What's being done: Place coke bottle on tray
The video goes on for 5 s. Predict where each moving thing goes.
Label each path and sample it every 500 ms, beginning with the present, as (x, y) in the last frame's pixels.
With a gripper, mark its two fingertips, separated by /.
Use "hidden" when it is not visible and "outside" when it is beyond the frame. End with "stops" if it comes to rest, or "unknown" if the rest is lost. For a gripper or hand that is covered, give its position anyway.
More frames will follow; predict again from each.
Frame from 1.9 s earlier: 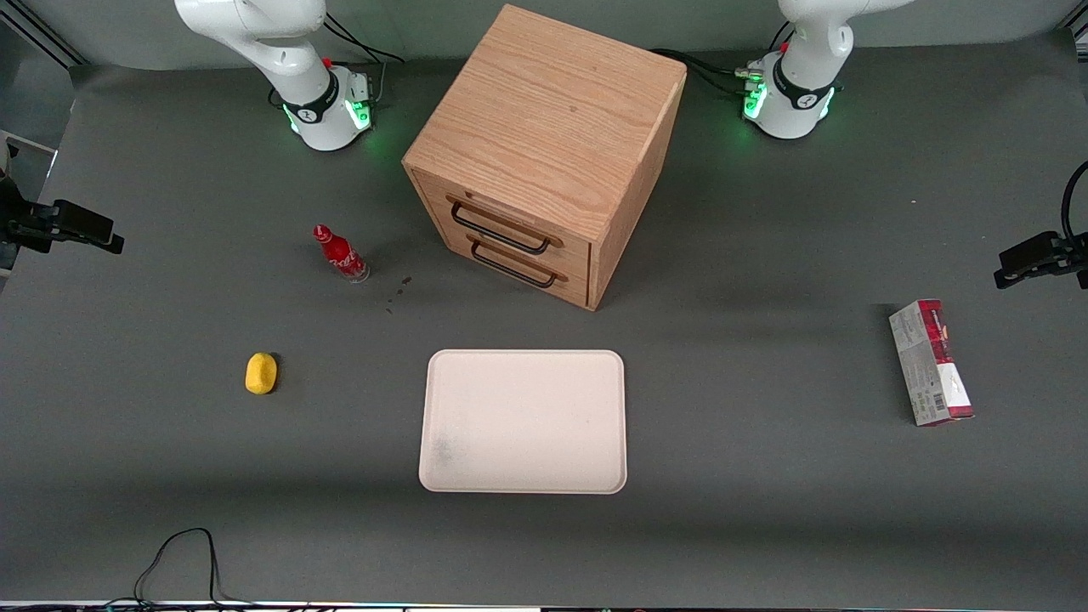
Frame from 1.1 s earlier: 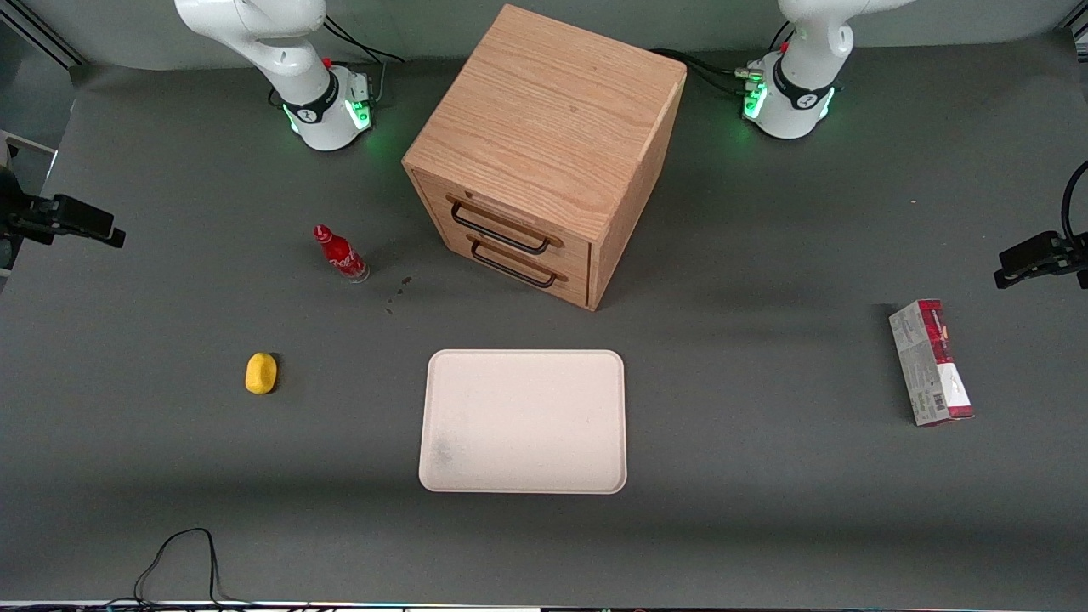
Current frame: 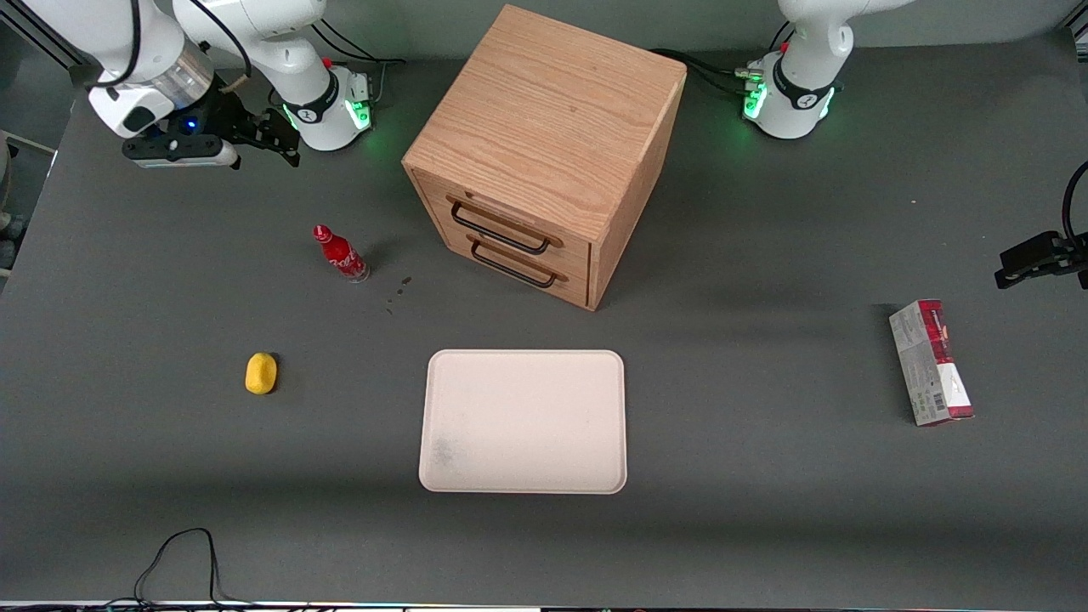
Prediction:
red coke bottle: (342, 255) (342, 255) (342, 255) (342, 255) (342, 255) (340, 256) (340, 262) (329, 261) (308, 251) (310, 277) (368, 328)
gripper: (240, 165)/(295, 163) (268, 200)/(318, 200) (286, 226)/(332, 227) (297, 241)/(341, 243) (303, 236)/(345, 237) (319, 238)/(336, 239) (319, 239)/(334, 240) (310, 236)/(326, 237) (278, 215)/(296, 215) (277, 234)/(295, 234) (336, 305)/(356, 303)

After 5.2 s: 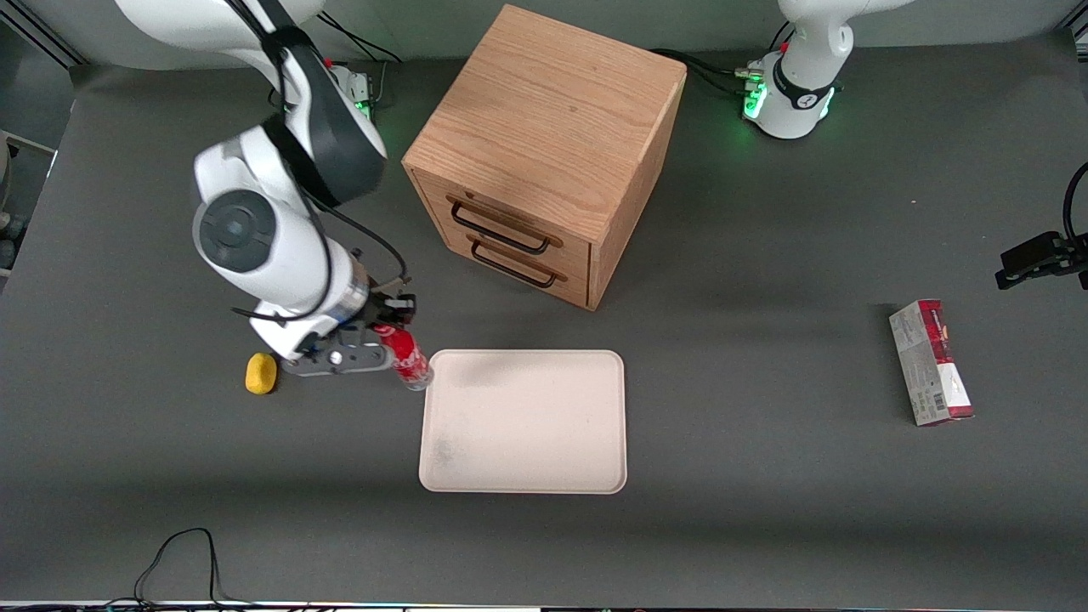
red coke bottle: (403, 354) (461, 378) (448, 401) (450, 415) (444, 420) stops
gripper: (380, 326)/(400, 324) (439, 351)/(458, 348) (422, 380)/(440, 376) (426, 394)/(444, 390) (419, 400)/(436, 396) (413, 403)/(435, 397) (396, 405)/(447, 392) (366, 358)/(421, 347) (297, 274)/(360, 265) (200, 239)/(261, 236) (124, 246)/(183, 241)

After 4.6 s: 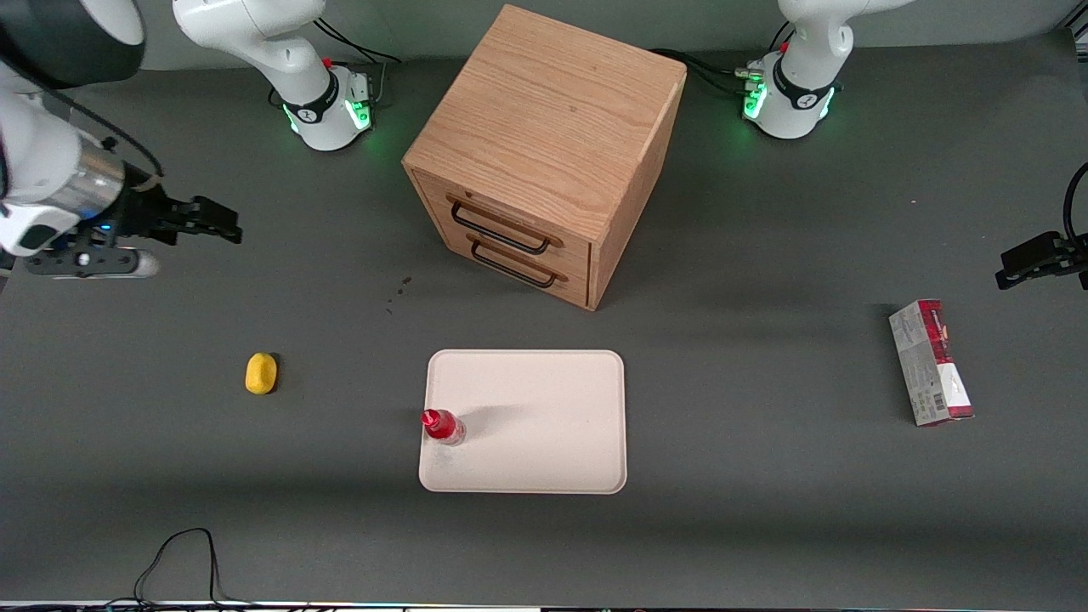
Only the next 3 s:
gripper: (178, 239)/(238, 237) (118, 246)/(178, 241) (92, 238)/(156, 235) (94, 232)/(158, 230) (92, 232)/(156, 230) (90, 232)/(154, 231) (80, 232)/(145, 232)

